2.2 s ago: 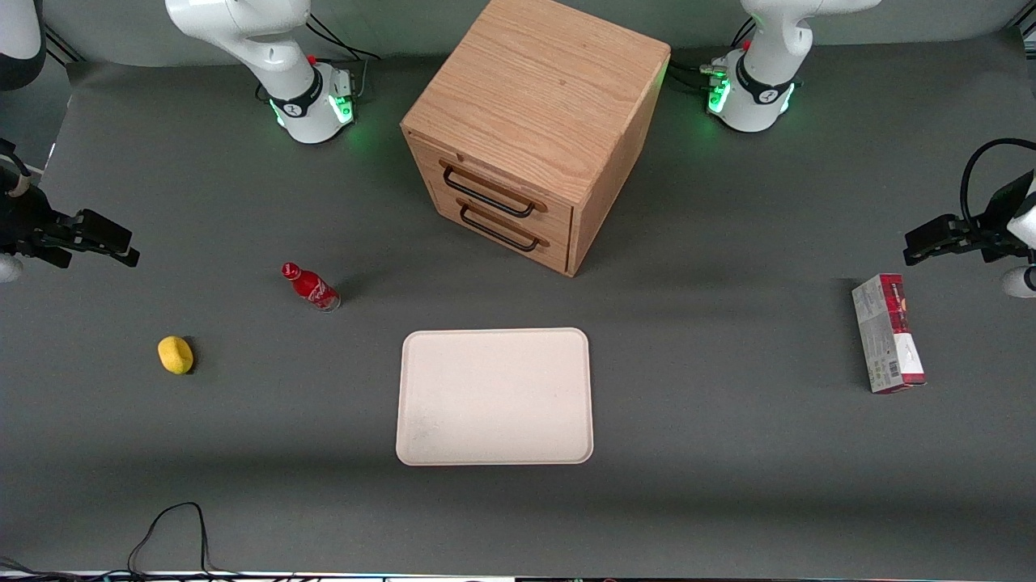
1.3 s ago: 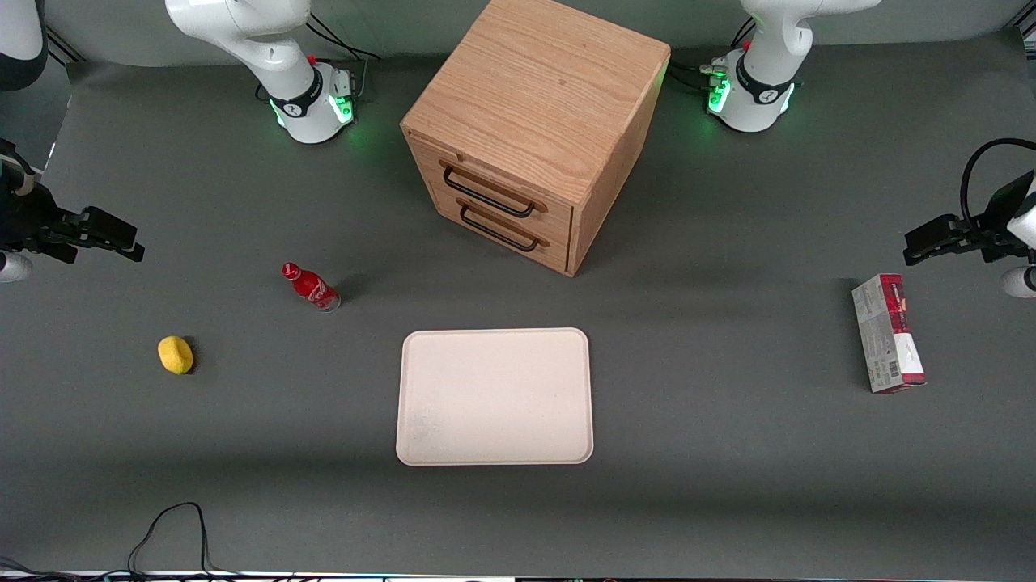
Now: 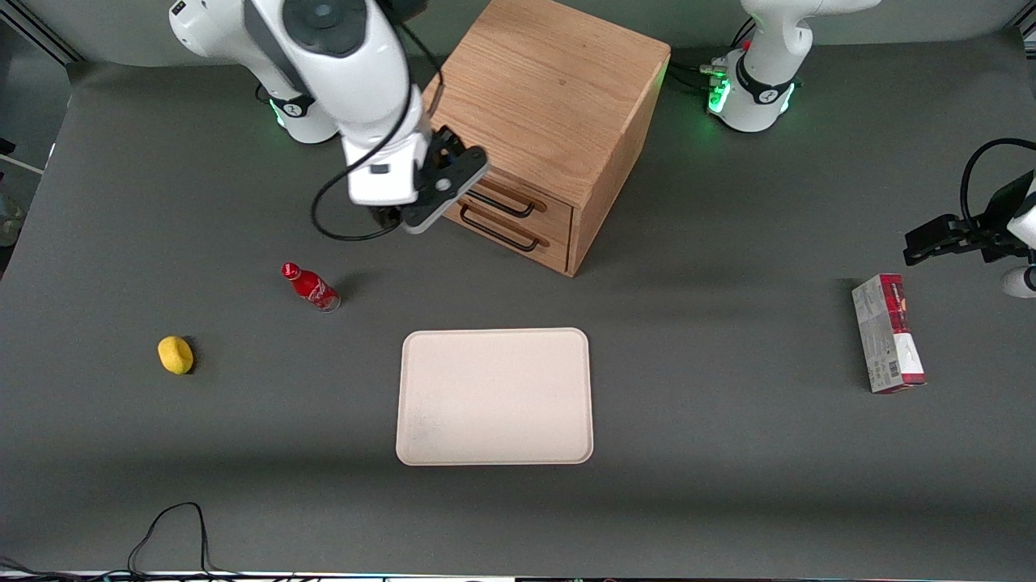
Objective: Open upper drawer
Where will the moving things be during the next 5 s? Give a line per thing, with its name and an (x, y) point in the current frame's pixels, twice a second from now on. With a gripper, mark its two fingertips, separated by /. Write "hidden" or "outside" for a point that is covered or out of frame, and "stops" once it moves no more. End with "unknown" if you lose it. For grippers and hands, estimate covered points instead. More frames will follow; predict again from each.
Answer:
wooden upper drawer with black handle: (524, 131) (524, 131) (524, 131) (524, 131) (524, 131) (524, 131) (524, 131) (523, 132) (518, 140) (506, 162) (492, 185)
gripper: (410, 222)/(454, 181) (435, 211)/(468, 165) (452, 206)/(479, 159) (453, 206)/(478, 157) (455, 223)/(480, 176) (457, 235)/(481, 190) (458, 240)/(482, 196) (459, 246)/(483, 203) (453, 257)/(478, 215) (438, 276)/(465, 233) (424, 304)/(452, 260)

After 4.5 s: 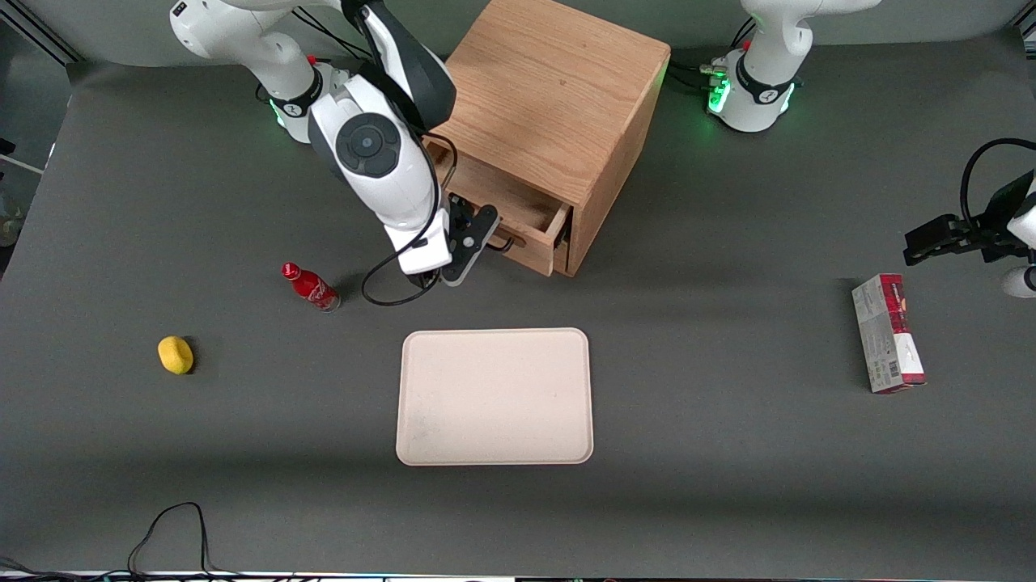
wooden upper drawer with black handle: (505, 163) (491, 186) (479, 207) (469, 224) (460, 239) stops
gripper: (437, 278)/(464, 236) (422, 306)/(450, 263) (404, 328)/(433, 284) (389, 345)/(421, 302) (376, 358)/(410, 315) (363, 356)/(399, 310) (274, 335)/(330, 296) (145, 304)/(215, 283) (80, 296)/(146, 287) (76, 281)/(136, 277) (78, 282)/(140, 280)

